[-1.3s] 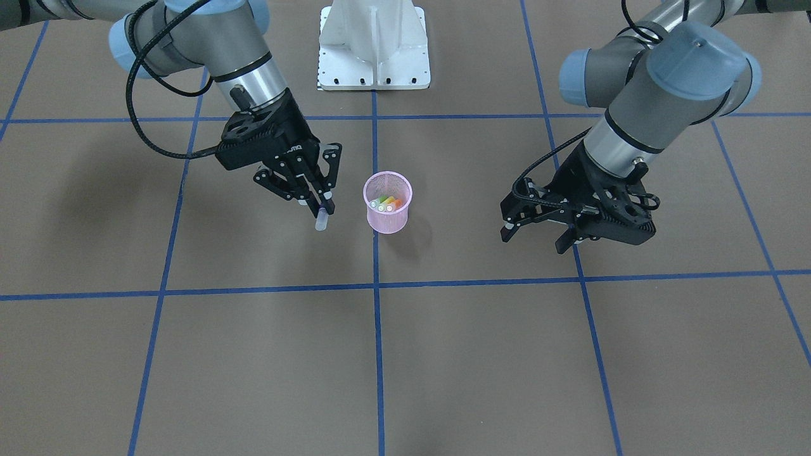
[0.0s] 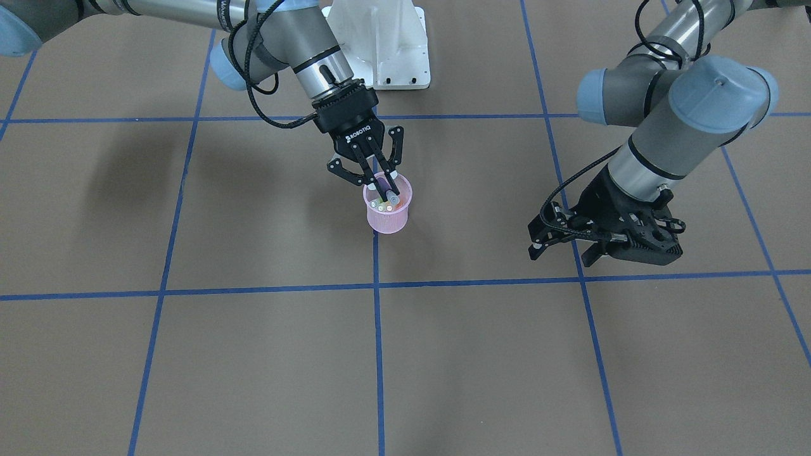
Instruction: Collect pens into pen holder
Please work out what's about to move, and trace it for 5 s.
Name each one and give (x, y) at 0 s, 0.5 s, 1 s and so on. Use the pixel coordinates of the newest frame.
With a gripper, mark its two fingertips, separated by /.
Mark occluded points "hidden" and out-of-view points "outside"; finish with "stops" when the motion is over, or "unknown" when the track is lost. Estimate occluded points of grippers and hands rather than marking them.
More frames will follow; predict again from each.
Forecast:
purple highlighter pen: (383, 181) (386, 186) (390, 192) (392, 198) (394, 204) stops
robot's left gripper: (580, 263)/(532, 256) (584, 264)/(535, 257) (585, 265)/(537, 258) (621, 271)/(571, 262) (782, 279)/(723, 271) outside outside outside outside stops
robot's right gripper: (397, 195)/(388, 200) (402, 194)/(394, 199) (415, 183)/(389, 197) (402, 159)/(354, 180) (267, 194)/(209, 195) (56, 219)/outside outside outside outside outside outside

